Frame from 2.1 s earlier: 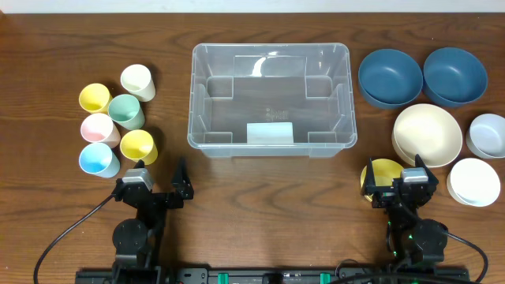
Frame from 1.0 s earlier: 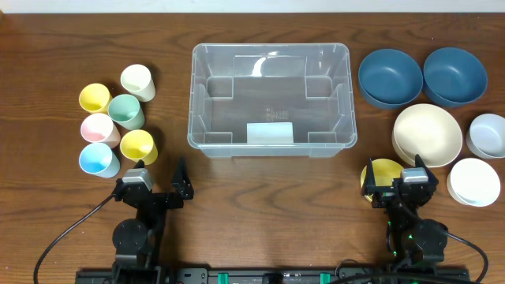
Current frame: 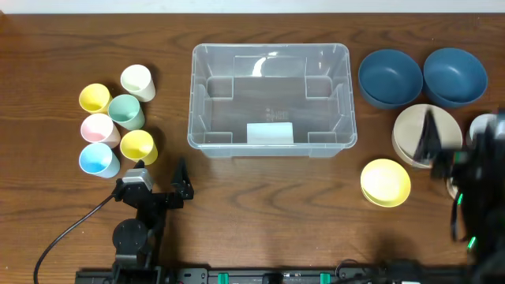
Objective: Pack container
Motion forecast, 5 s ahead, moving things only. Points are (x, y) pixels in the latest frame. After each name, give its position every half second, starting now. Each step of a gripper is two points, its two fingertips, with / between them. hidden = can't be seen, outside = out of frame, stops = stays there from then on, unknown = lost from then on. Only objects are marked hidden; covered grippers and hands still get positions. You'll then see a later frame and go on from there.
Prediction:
large cream bowl: (427, 136) (427, 136) (427, 136) (428, 139) (429, 143) (431, 148) (411, 116) (376, 60) (314, 50) (302, 67) (307, 74)
robot's right gripper: (428, 105)/(496, 103) (387, 79)/(436, 76) (401, 113)/(444, 123) (382, 137)/(419, 145) (386, 150)/(400, 154) (398, 142)/(398, 142) (408, 124)/(408, 124) (369, 70)/(369, 70) (273, 75)/(273, 75) (271, 96)/(271, 96) (280, 95)/(280, 95)

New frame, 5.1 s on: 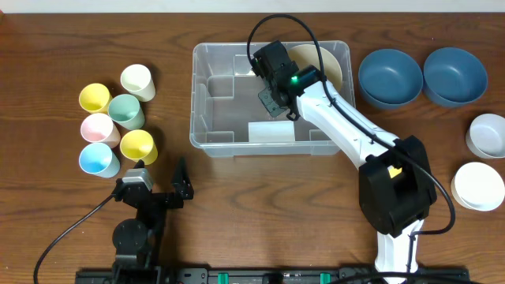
large cream bowl: (308, 75) (304, 88) stops
dark blue bowl: (390, 78) (390, 78) (390, 78) (390, 78) (387, 81) (383, 84) (379, 87) (398, 72) (388, 49) (329, 59) (309, 81)
robot's right gripper: (279, 96)/(282, 94) (275, 98)/(285, 92) (290, 70)/(313, 60) (394, 79)/(415, 90) (395, 95)/(411, 110) (396, 106)/(401, 110) (399, 109)/(399, 109) (417, 108)/(417, 108) (439, 53)/(439, 53) (352, 67)/(352, 67) (336, 86)/(336, 86)

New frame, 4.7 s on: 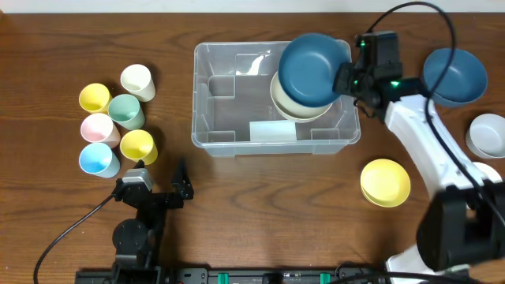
dark blue bowl: (314, 70) (305, 88) stops
dark blue bowl: (455, 77) (455, 77) (455, 77) (455, 77) (454, 77) (442, 77) (431, 77) (425, 57) (370, 33) (312, 57) (305, 75)
robot's right gripper: (344, 77)/(344, 77) (324, 85)/(341, 88) (357, 51)/(377, 55) (452, 77)/(469, 92) (451, 85)/(463, 102) (451, 89)/(461, 106) (447, 104)/(447, 104) (450, 81)/(450, 81) (390, 37)/(390, 37) (334, 65)/(334, 65) (333, 84)/(333, 84)

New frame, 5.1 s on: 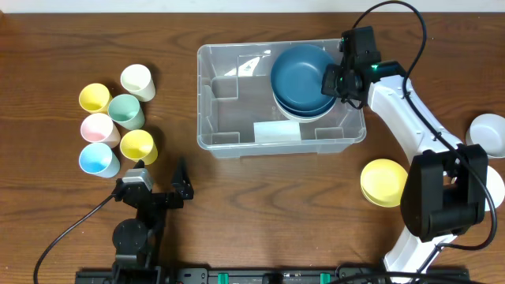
small yellow bowl: (385, 182) (385, 182) (385, 182) (385, 182) (385, 182) (384, 182) (382, 177) (391, 162) (372, 128) (295, 95) (247, 81)
robot's right gripper: (333, 85)/(334, 85) (329, 82)/(344, 86) (395, 96)/(415, 105) (402, 157)/(419, 168) (395, 183)/(409, 194) (396, 185)/(409, 195) (397, 195)/(397, 195) (400, 192)/(400, 192) (421, 123)/(421, 123) (316, 80)/(316, 80) (263, 75)/(263, 75)

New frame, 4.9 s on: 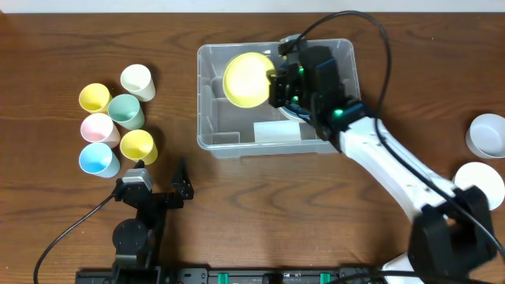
small yellow bowl: (249, 80) (240, 88) (244, 90) (239, 85) (234, 79) (242, 83) (246, 90) stops
robot's right gripper: (268, 73)/(268, 73) (258, 83)/(258, 83) (265, 86)/(265, 86) (258, 48)/(258, 48) (253, 74)/(253, 74) (247, 75)/(256, 73) (248, 84)/(256, 83) (291, 70)/(310, 67) (449, 68)/(469, 78) (476, 114)/(493, 127) (471, 127)/(484, 136)

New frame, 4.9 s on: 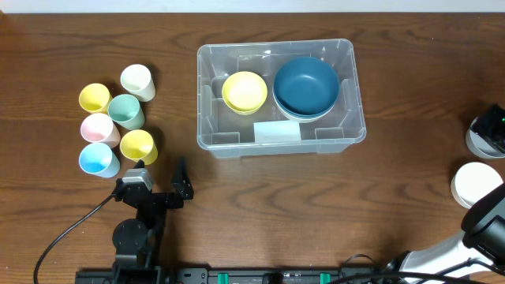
small grey bowl: (488, 136) (488, 136) (486, 137) (464, 126) (420, 52) hidden hidden (246, 89) stops
small white bowl: (478, 186) (478, 186) (478, 186) (473, 197) stops
robot's right gripper: (475, 127)/(487, 138) (464, 129)/(478, 137) (461, 135)/(471, 140) (445, 121)/(445, 121) (395, 48)/(395, 48) (274, 39)/(274, 39) (234, 91)/(234, 91) (224, 100)/(238, 88) (240, 102)/(254, 92) (323, 76)/(342, 72) (397, 108)/(419, 114)

